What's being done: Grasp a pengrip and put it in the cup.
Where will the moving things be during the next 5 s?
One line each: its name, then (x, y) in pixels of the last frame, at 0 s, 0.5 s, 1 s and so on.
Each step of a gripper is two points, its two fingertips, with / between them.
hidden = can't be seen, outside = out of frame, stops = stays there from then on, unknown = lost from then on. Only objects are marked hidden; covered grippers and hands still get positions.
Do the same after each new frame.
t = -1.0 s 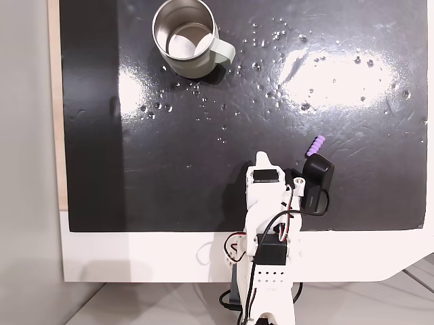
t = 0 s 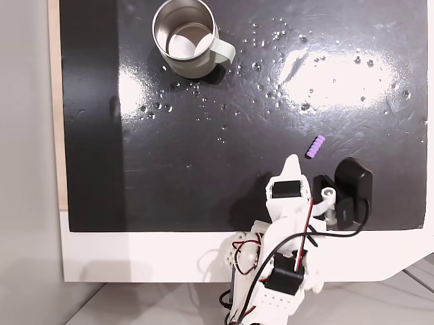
gripper: (298, 162)/(297, 162) (326, 158)/(326, 158) (359, 145)/(359, 144) (357, 134)/(345, 114) (325, 147)/(309, 129) (320, 154)/(303, 138) (324, 154)/(323, 153) (324, 140)/(323, 139) (268, 148)/(268, 148) (217, 134)/(217, 133) (167, 125)/(167, 124)

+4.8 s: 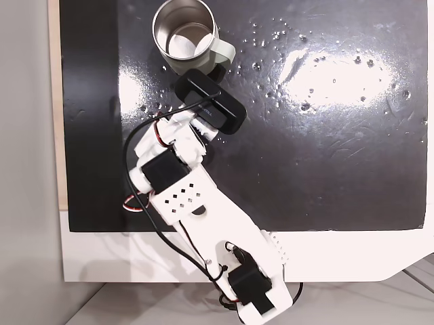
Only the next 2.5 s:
gripper: (180, 140)/(179, 140) (168, 90)/(168, 89) (177, 52)/(177, 51) (185, 24)/(185, 23) (184, 29)/outside unknown

